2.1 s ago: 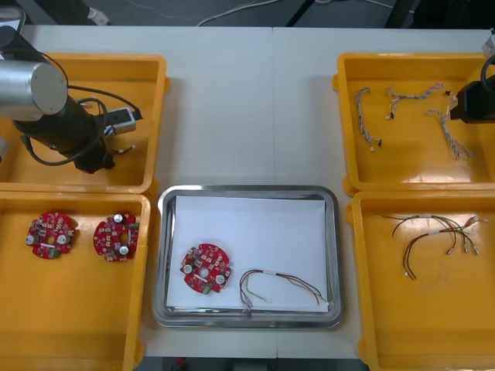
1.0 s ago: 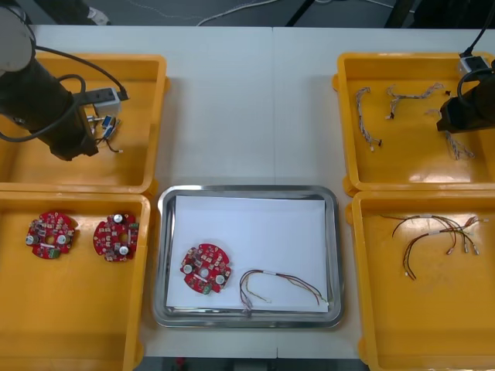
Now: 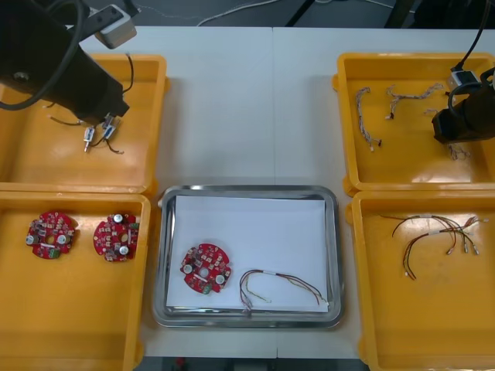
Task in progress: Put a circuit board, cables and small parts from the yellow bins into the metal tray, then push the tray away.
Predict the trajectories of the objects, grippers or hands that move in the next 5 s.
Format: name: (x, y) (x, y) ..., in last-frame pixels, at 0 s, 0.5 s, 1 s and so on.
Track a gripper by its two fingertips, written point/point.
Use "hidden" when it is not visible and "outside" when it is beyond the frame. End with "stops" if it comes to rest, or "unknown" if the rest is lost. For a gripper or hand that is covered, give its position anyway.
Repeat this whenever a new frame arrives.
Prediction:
small solenoid with black wire: (113, 108) (146, 137) (162, 180) (165, 213) hidden hidden hidden hidden hidden hidden (200, 217)
twisted grey-white cable: (449, 137) (444, 139) (443, 136) (459, 132) (465, 127) (469, 122) (454, 130) (434, 141) (415, 151) (410, 152) (401, 155)
left gripper: (118, 116)/(103, 111) (153, 144)/(137, 141) (169, 186)/(154, 183) (172, 218)/(156, 215) (183, 221)/(169, 218) (198, 217)/(185, 215) (203, 217)/(191, 217) (206, 218)/(194, 219) (209, 220)/(196, 221) (217, 216)/(194, 218) (215, 204)/(180, 205)
right gripper: (439, 138)/(445, 131) (439, 140)/(444, 135) (440, 138)/(445, 133) (456, 132)/(461, 127) (463, 129)/(469, 124) (468, 126)/(473, 122) (452, 136)/(458, 131) (432, 148)/(437, 144) (411, 161)/(417, 156) (409, 162)/(414, 158) (402, 168)/(407, 163)

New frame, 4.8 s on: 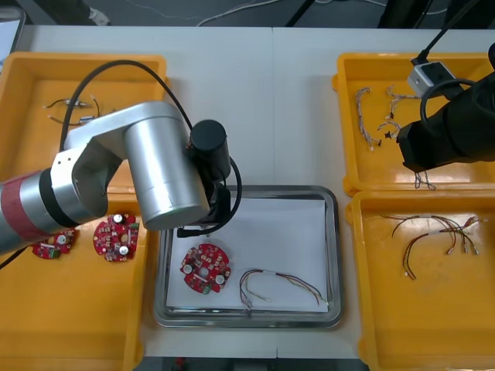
twisted grey-white cable: (408, 152) (388, 161) (355, 184) (321, 218) (290, 231) (281, 230) (274, 233) stops
left gripper: (221, 214)/(193, 216) (198, 185)/(157, 186) (147, 147)/(110, 147) (113, 116)/(82, 114) (73, 99)/(45, 99) (69, 113)/(49, 114) (80, 123)/(63, 126) (96, 135)/(80, 136) (97, 137)/(84, 135) stops
right gripper: (407, 163)/(412, 158) (392, 177)/(397, 172) (365, 202)/(370, 198) (334, 238)/(338, 233) (303, 244)/(307, 240) (291, 242)/(295, 237) (282, 246)/(286, 240) (280, 251)/(287, 236) (291, 242)/(299, 224) (316, 217)/(328, 197) (346, 188)/(359, 168)

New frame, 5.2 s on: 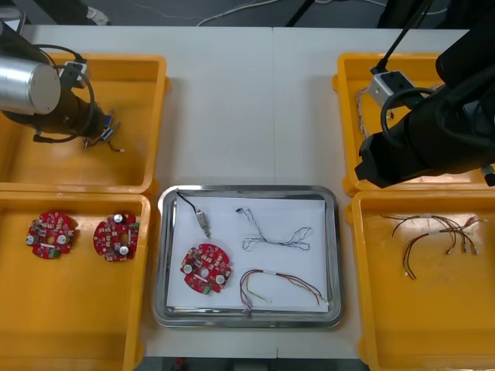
small solenoid with black wire: (90, 132) (92, 131) (89, 134) (86, 135) (78, 127) (62, 126) (78, 122) (127, 137) (162, 174) (186, 201) hidden
left gripper: (95, 136)/(84, 133) (97, 135)/(86, 132) (94, 138)/(83, 135) (91, 139)/(80, 136) (82, 132)/(71, 128) (66, 131)/(55, 127) (82, 127)/(70, 123) (132, 140)/(119, 139) (168, 180)/(155, 177) (195, 207)/(183, 205) (216, 214)/(204, 211)
right gripper: (358, 176)/(372, 158) (401, 173)/(414, 153) (427, 183)/(440, 162) (450, 194)/(463, 173) (461, 210)/(474, 189) (464, 220)/(475, 199) stops

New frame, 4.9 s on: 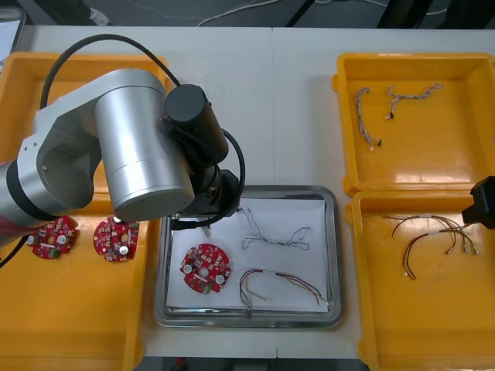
left gripper: (212, 212)/(200, 209) (222, 218)/(211, 215) (222, 218)/(211, 215) (221, 217)/(210, 215) (221, 217)/(210, 215) (228, 214)/(200, 211) (206, 186)/(172, 188) (153, 149)/(118, 155) (95, 142)/(60, 146) (55, 153)/(20, 156) (45, 160)/(11, 165)
right gripper: (464, 220)/(475, 199) (464, 220)/(475, 199) (464, 220)/(475, 199) (464, 220)/(475, 199) (464, 220)/(475, 199) (461, 222)/(472, 200) (451, 225)/(462, 203) (415, 231)/(426, 209) (365, 238)/(374, 217) (321, 254)/(327, 232) (289, 279)/(293, 258)

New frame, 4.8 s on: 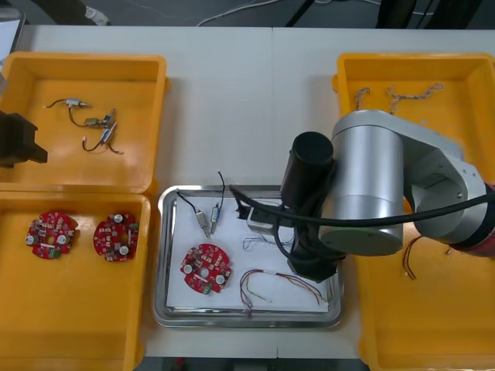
small solenoid with black wire: (200, 217) (200, 217) (200, 217) (200, 217) (200, 217) (200, 217) (200, 217) (201, 218) (207, 213) (201, 206) (203, 184)
small solenoid with black wire: (216, 211) (216, 211) (216, 211) (216, 211) (216, 211) (216, 211) (216, 211) (218, 211) (225, 209) (219, 202) (220, 180)
twisted grey-white cable: (274, 235) hidden (274, 235) hidden (274, 235) (274, 235) (274, 235) (275, 236) (280, 237) (273, 227) (274, 204)
metal tray lined with white paper: (247, 256) (247, 256) (247, 256) (247, 256) (247, 256) (247, 256) (248, 256) (249, 257) (252, 256) (248, 246) (249, 222)
right gripper: (299, 269)/(305, 247) (273, 295)/(276, 273) (260, 314)/(262, 292) (252, 324)/(253, 302) (248, 326)/(249, 306) (250, 330)/(250, 312) (248, 328)/(249, 316) (247, 326)/(248, 318) (245, 325)/(246, 318) (243, 314)/(243, 307) (241, 287)/(242, 280)

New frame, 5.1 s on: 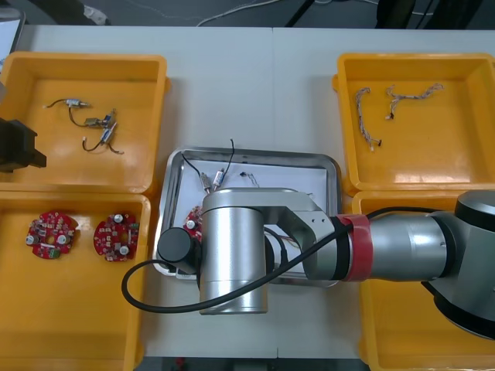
small solenoid with black wire: (203, 179) (206, 154) (209, 131) (212, 108) (211, 89) (214, 72) (220, 60) (219, 57) (219, 55) stops
small solenoid with black wire: (220, 175) (224, 150) (226, 127) (229, 104) (227, 83) (230, 66) (235, 54) (235, 51) (235, 48) stops
twisted grey-white cable: (275, 199) (276, 172) (278, 148) (280, 124) (277, 101) (280, 81) (285, 68) (284, 66) stops
metal tray lined with white paper: (249, 216) (251, 189) (253, 163) (254, 137) (255, 116) (260, 94) (264, 79) (264, 78) stops
right gripper: (241, 281)/(242, 274) (244, 251)/(244, 244) (247, 222)/(247, 215) (250, 192)/(251, 186) (255, 170)/(255, 164) (260, 147)/(260, 141) (265, 132)/(266, 125) (263, 134)/(265, 123) (261, 137)/(263, 121) (271, 143)/(274, 124) (328, 164)/(333, 144)

